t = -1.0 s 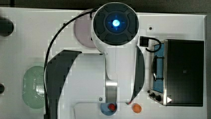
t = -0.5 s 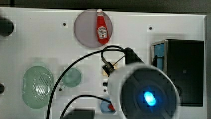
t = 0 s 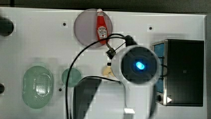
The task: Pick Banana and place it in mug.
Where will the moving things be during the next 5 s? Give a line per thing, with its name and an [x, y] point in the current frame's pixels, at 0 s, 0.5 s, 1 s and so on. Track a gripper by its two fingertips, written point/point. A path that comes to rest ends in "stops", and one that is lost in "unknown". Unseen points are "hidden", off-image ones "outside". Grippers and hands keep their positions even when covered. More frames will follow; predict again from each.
peeled yellow banana: [110, 70] hidden hidden hidden hidden [123, 61] [104, 59] [84, 68] [71, 75] [75, 76] [75, 76]
gripper: [125, 74]/[112, 58] [114, 80]/[103, 70] [112, 74]/[101, 67] [109, 73]/[102, 69] [110, 74]/[105, 71] [117, 70]/[111, 66] [97, 69]/[88, 64] [68, 86]/[62, 81] [62, 78]/[57, 74] [72, 84]/[64, 76] [71, 81]/[60, 70]

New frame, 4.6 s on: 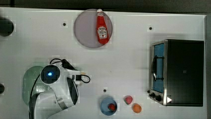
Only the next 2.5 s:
gripper: [72, 84]/[63, 75] [71, 80]/[61, 69] [85, 77]/[74, 62] [122, 79]/[111, 58] [133, 85]/[121, 65] [131, 87]/[117, 68]

